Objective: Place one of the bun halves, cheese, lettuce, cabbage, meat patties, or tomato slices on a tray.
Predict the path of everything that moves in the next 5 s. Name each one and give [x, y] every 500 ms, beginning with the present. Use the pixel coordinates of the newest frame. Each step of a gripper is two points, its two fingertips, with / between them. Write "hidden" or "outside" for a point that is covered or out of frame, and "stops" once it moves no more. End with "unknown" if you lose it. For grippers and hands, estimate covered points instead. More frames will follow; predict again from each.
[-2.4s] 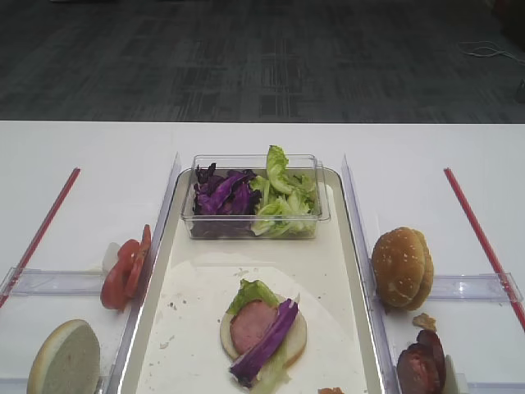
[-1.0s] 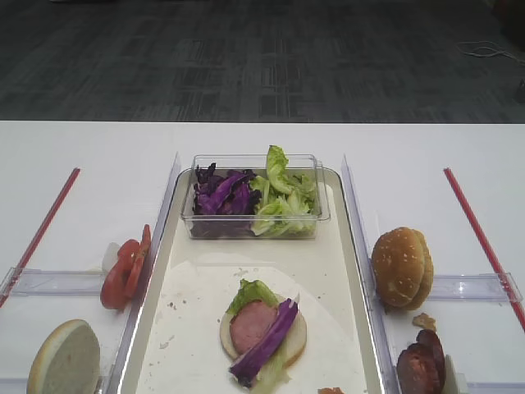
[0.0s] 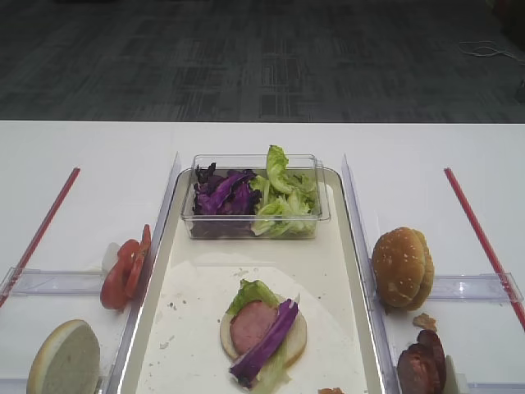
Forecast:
robot's right gripper: outside outside outside outside [503, 248]/outside [480, 229]/[514, 227] [465, 218]/[498, 217] [437, 223]/[468, 224] [393, 228]/[423, 228] [386, 232]/[416, 234] [384, 243]/[414, 245]

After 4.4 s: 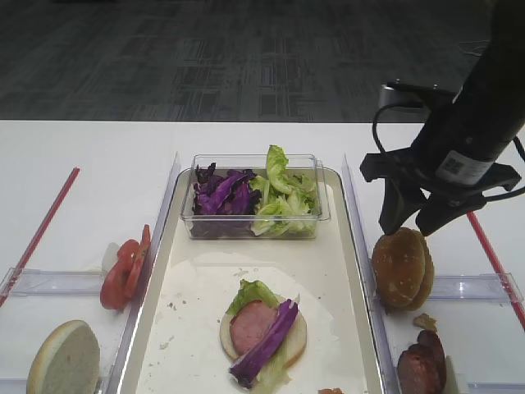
robot's right gripper: [388, 228]/[418, 229] [383, 241]/[413, 243] [386, 246]/[417, 249] [381, 247]/[412, 250] [380, 253]/[410, 256] [383, 262]/[406, 264] [387, 264]/[409, 266] [390, 264]/[407, 266] stops

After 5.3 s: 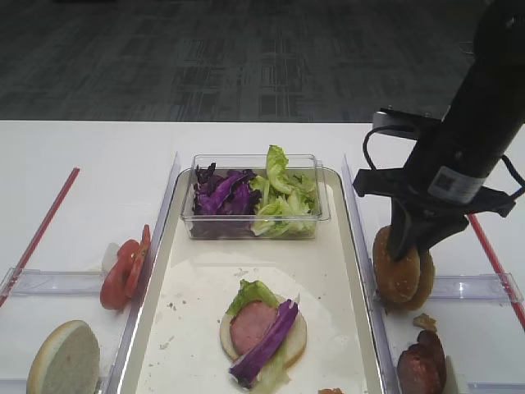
sesame bun top: [397, 263] [399, 253] [404, 242] [412, 232] [431, 253] [433, 272] [424, 268] [389, 263] [345, 268] [306, 277] [267, 287]
robot's right gripper: [394, 255]/[404, 256] [394, 243]/[405, 244] [397, 236]/[408, 237] [405, 215]/[417, 217] [427, 241]/[438, 242] [430, 269]/[442, 270] [421, 260]/[433, 262] [388, 255]/[399, 258] [342, 253]/[352, 257] [301, 253]/[309, 258] [275, 253]/[281, 259]

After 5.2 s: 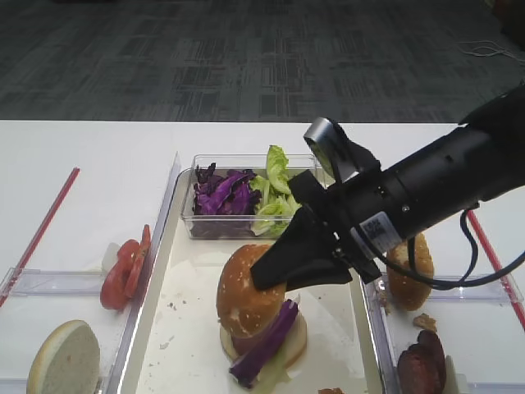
sesame bun top: [251, 291] [251, 298] [253, 298] [255, 300] [255, 306] [258, 312] [262, 312] [264, 312] [266, 314] stops
robot's right gripper: [257, 273]/[264, 279] [254, 283]/[261, 288] [256, 291]/[263, 296] [259, 286]/[266, 290] [260, 298]/[267, 303] [257, 297]/[271, 307] [252, 299]/[278, 318] [260, 290]/[288, 306] [266, 302]/[295, 318] [277, 314]/[308, 327] [283, 306]/[315, 318]

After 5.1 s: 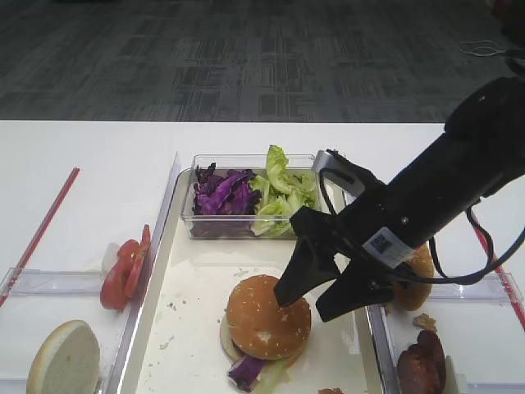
robot's right gripper: [283, 299]/[315, 312] [288, 278]/[322, 289] [296, 251]/[331, 261] [315, 223]/[351, 228] [347, 220]/[385, 219] [381, 221]/[421, 217] [387, 221]/[426, 215] [449, 203]/[489, 201] [490, 200]/outside [493, 188]/outside [516, 134]/outside

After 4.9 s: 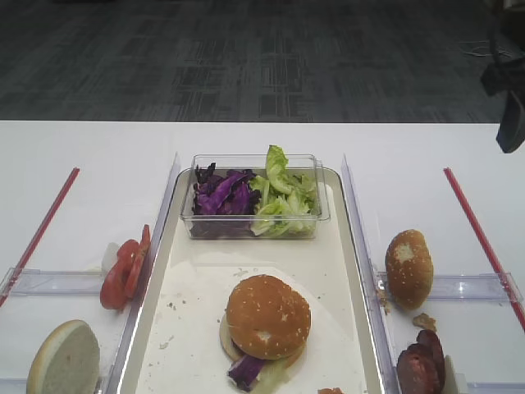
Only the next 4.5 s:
robot's right gripper: [510, 143]/outside outside outside outside outside outside outside outside outside outside

